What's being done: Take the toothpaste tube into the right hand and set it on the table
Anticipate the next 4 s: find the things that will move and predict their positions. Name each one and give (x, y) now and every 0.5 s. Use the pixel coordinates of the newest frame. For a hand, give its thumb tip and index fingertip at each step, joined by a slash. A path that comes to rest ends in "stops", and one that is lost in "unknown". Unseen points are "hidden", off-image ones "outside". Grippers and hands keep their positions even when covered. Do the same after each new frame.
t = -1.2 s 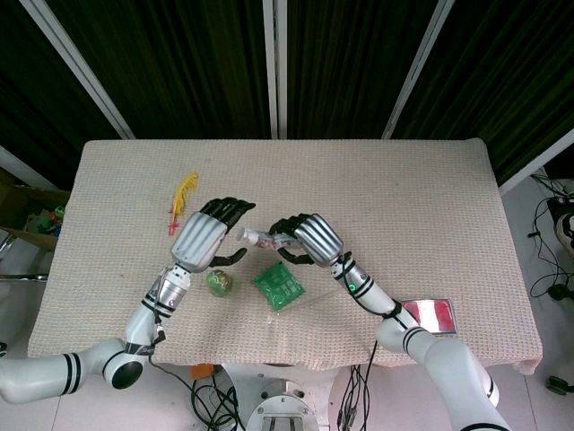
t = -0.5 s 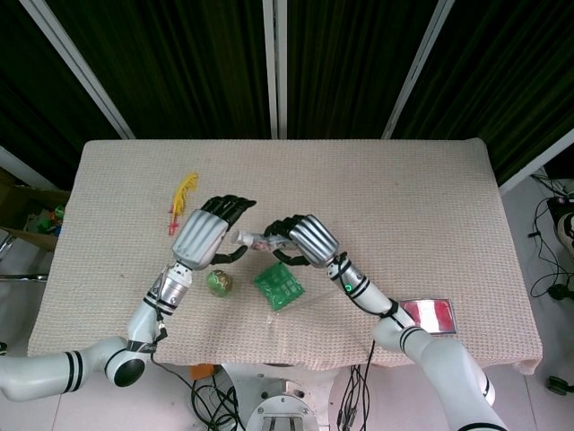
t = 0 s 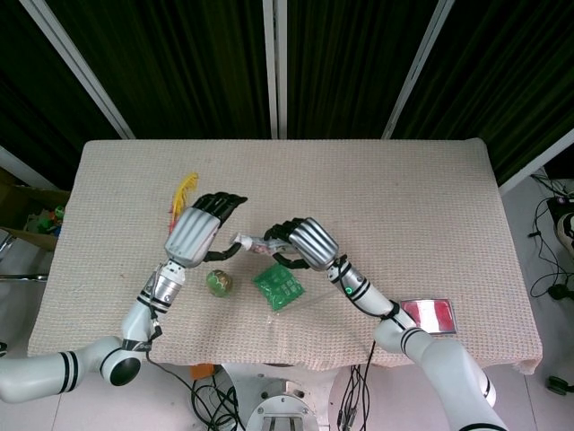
white toothpaste tube: (270, 247) (271, 249) (272, 251) (273, 252) (267, 256) (277, 247) (291, 238) (306, 232) (306, 233)
left robot hand: (239, 243)/(248, 198) (235, 239)/(243, 194) (239, 237)/(249, 192) (245, 240)/(257, 195) (246, 240)/(258, 195) (231, 237)/(240, 191) (211, 236)/(215, 190) (190, 238)/(189, 191) (127, 241)/(119, 195)
right robot hand: (274, 254)/(264, 238) (274, 257)/(265, 241) (275, 259)/(265, 243) (274, 260)/(265, 244) (272, 264)/(262, 248) (283, 254)/(273, 240) (298, 244)/(286, 227) (314, 234)/(299, 215) (367, 225)/(352, 192)

